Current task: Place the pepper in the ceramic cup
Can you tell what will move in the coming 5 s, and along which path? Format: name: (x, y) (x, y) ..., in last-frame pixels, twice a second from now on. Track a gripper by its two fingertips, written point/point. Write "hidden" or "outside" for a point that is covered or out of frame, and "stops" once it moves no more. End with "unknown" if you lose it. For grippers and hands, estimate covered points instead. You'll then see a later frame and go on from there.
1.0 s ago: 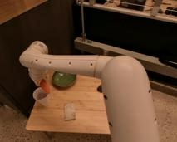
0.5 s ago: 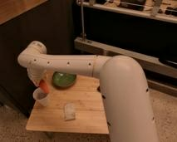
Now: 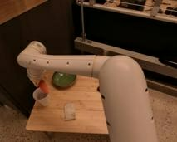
red pepper: (43, 86) (43, 87) (43, 87) (43, 87) (42, 88) (42, 88) (42, 88) (42, 89) stops
robot's right gripper: (40, 83)/(38, 84) (39, 83)/(38, 84) (39, 83)/(37, 84) (38, 83)/(37, 85) (38, 84)/(36, 85) (39, 83)/(35, 86) (40, 83)/(33, 87) (39, 83)/(33, 88) stops

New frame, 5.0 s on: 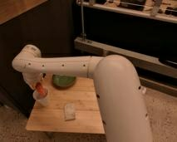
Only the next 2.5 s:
robot's right gripper: (38, 84)/(32, 88) (38, 84)/(32, 89) (38, 85)/(32, 89) (38, 85)/(31, 89) (38, 85)/(31, 89) (39, 83)/(28, 91)

